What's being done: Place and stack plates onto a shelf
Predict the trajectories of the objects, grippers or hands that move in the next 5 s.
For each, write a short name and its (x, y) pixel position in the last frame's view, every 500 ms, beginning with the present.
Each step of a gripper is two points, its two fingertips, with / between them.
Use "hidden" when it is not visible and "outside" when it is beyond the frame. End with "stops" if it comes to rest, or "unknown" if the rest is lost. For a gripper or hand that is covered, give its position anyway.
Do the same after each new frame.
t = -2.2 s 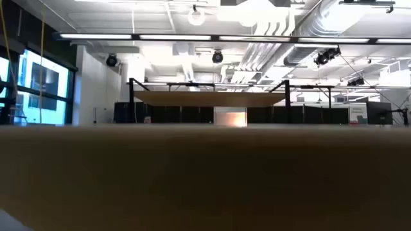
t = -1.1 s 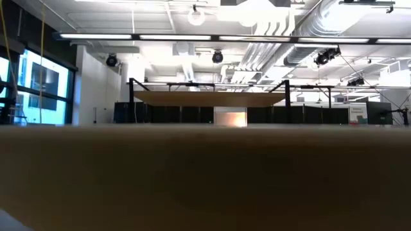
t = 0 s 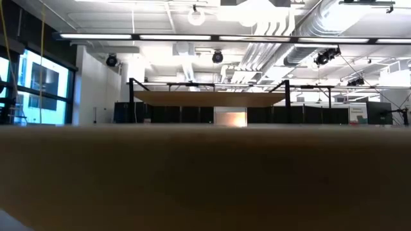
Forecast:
robot's right gripper: outside outside outside outside outside outside outside outside outside (315, 22)/(315, 22) (315, 25)/(315, 25)

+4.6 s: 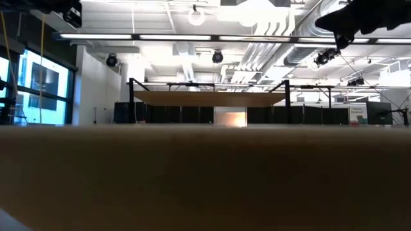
robot's left gripper: outside outside outside outside outside outside outside stops
robot's right gripper: (316, 22)/(316, 22) (316, 24)/(316, 24) (316, 20)/(316, 20) (316, 24)/(313, 28) (311, 37)/(309, 40) (318, 29)/(320, 30) (318, 55)/(320, 54) (334, 96)/(334, 96) (333, 109)/(331, 108) (336, 127)/(332, 127) (346, 136)/(342, 136)

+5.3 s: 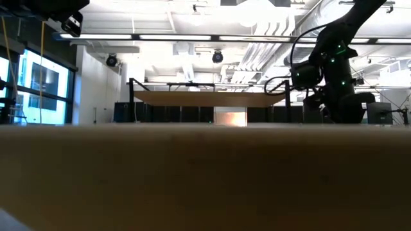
green plate: hidden hidden hidden hidden hidden hidden hidden (325, 121) (316, 103) (308, 85) (295, 67)
robot's right gripper: (350, 142)/(345, 142) (347, 148)/(343, 148) (346, 148)/(345, 148) (347, 147)/(347, 147) (343, 138)/(343, 138) (339, 130)/(339, 130) (336, 124)/(336, 124) (331, 115)/(331, 115) (329, 113)/(329, 113) (315, 83)/(315, 83) (302, 53)/(302, 53)

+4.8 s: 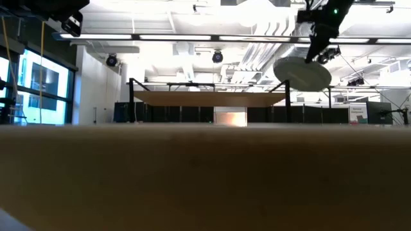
green plate: (302, 74) (283, 57) (258, 62) (241, 73) (237, 82) (241, 86) (243, 87) stops
robot's right gripper: (306, 62)/(306, 62) (292, 48)/(292, 48) (270, 52)/(270, 52) (258, 66)/(258, 66) (256, 76)/(256, 76) (259, 79)/(259, 79) (259, 82)/(259, 82) (260, 82)/(258, 81) (256, 76)/(254, 73) (255, 59)/(251, 58) (262, 71)/(255, 70)

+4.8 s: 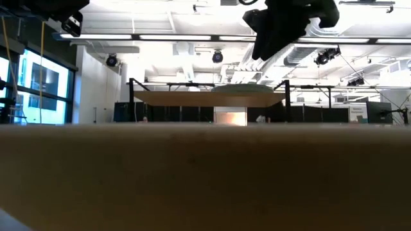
pink plate: hidden hidden hidden hidden hidden hidden hidden (213, 128) (208, 100) (202, 69) (205, 45)
robot's right gripper: (261, 60)/(255, 59) (261, 89)/(253, 87) (256, 111)/(247, 109) (260, 138)/(250, 135) (258, 154)/(248, 150) (253, 152)/(253, 152) (249, 145)/(249, 145) (243, 115)/(243, 115) (241, 89)/(241, 89) (235, 46)/(235, 46) (231, 15)/(231, 15)

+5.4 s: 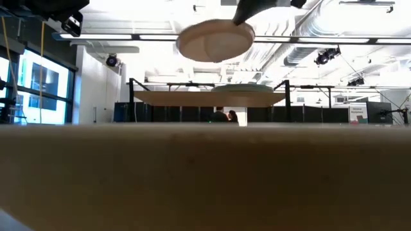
pink plate: (215, 40) (231, 53) (238, 73) (241, 85) (241, 87) stops
robot's left gripper: (89, 1)/(88, 1) (89, 1)/(88, 1) (88, 2)/(88, 2) (88, 2)/(88, 2) (88, 2)/(88, 2) (88, 2)/(88, 2) (88, 2)/(88, 2) (88, 2)/(88, 2) (89, 1)/(88, 1) (97, 2)/(97, 2) (104, 15)/(104, 15)
robot's right gripper: (235, 24)/(235, 24) (241, 39)/(241, 39) (243, 62)/(243, 62) (246, 79)/(246, 79) (245, 80)/(245, 80) (248, 82)/(248, 82) (247, 82)/(247, 82) (248, 83)/(247, 81) (246, 79)/(244, 75) (244, 71)/(242, 67) (247, 62)/(244, 57)

